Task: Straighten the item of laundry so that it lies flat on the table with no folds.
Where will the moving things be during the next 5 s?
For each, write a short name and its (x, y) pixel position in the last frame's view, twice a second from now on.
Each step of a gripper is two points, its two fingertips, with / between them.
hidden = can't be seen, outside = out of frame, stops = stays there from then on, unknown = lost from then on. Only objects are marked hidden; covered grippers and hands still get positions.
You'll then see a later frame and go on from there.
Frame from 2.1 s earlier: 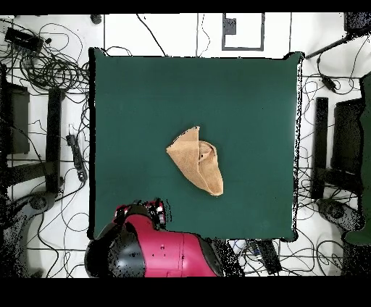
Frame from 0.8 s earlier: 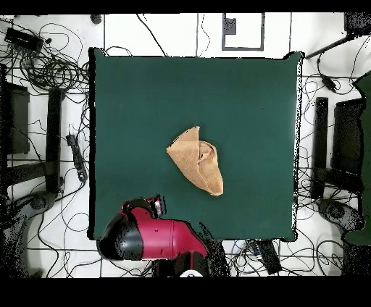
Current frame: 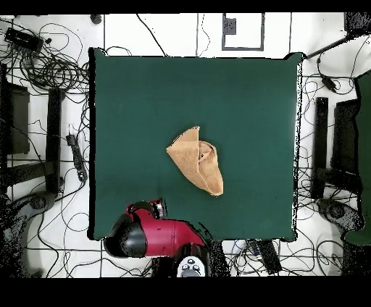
gripper: (147, 202)/(158, 200) (148, 202)/(160, 200) (148, 204)/(160, 203) (147, 207)/(159, 206) (146, 211)/(159, 209) (146, 210)/(159, 209) (150, 208)/(163, 207) (154, 195)/(167, 194) (156, 185)/(168, 184) (157, 183)/(169, 182) (157, 181)/(169, 180)

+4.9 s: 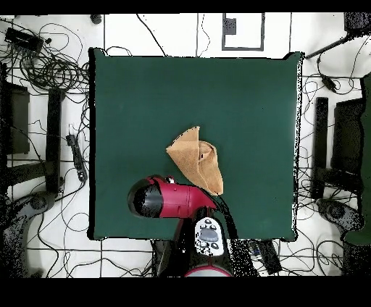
gripper: (157, 181)/(169, 180) (158, 180)/(169, 179) (158, 177)/(169, 176) (158, 171)/(170, 170) (158, 164)/(170, 163) (158, 159)/(170, 158) (159, 156)/(171, 155) (160, 155)/(172, 154) (160, 157)/(172, 156) (162, 156)/(174, 156) (174, 153)/(186, 153)

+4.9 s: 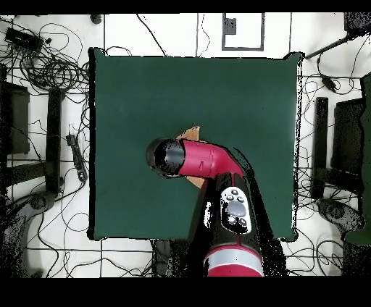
gripper: (171, 155)/(183, 154) (180, 151)/(192, 151) (180, 149)/(193, 149) (179, 147)/(192, 148) (186, 147)/(199, 148) (184, 147)/(196, 148) (185, 147)/(197, 148) (185, 148)/(197, 149) (184, 150)/(197, 151) (185, 146)/(198, 147) (186, 142)/(199, 143)

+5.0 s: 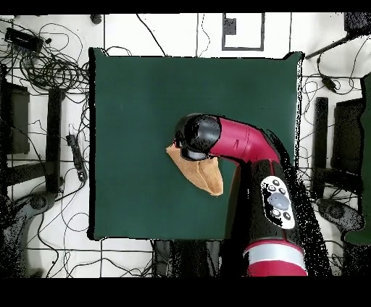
gripper: (186, 142)/(199, 143) (186, 142)/(198, 143) (187, 140)/(199, 141) (188, 137)/(201, 138) (189, 135)/(201, 136) (189, 133)/(201, 134) (189, 132)/(201, 133) (190, 134)/(202, 135) (194, 135)/(206, 136) (195, 135)/(207, 135) (192, 134)/(204, 135)

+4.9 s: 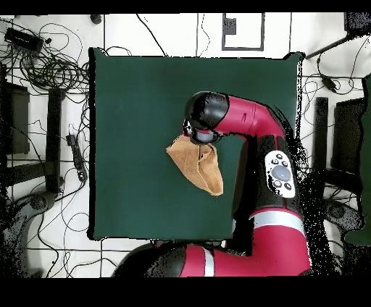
gripper: (192, 134)/(205, 135) (189, 134)/(201, 135) (190, 131)/(202, 131) (191, 128)/(203, 128) (191, 130)/(203, 130) (192, 125)/(205, 125) (192, 124)/(205, 124) (191, 126)/(204, 127) (189, 125)/(201, 125) (185, 128)/(197, 128) (187, 128)/(200, 128)

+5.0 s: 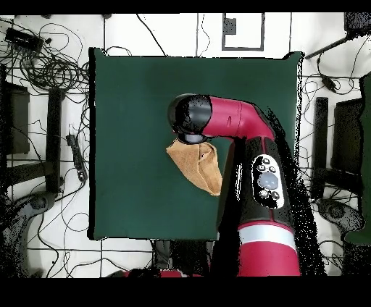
gripper: (187, 128)/(200, 128) (188, 127)/(201, 127) (190, 122)/(203, 122) (191, 115)/(204, 115) (192, 113)/(204, 113) (190, 117)/(203, 116) (190, 119)/(202, 118) stops

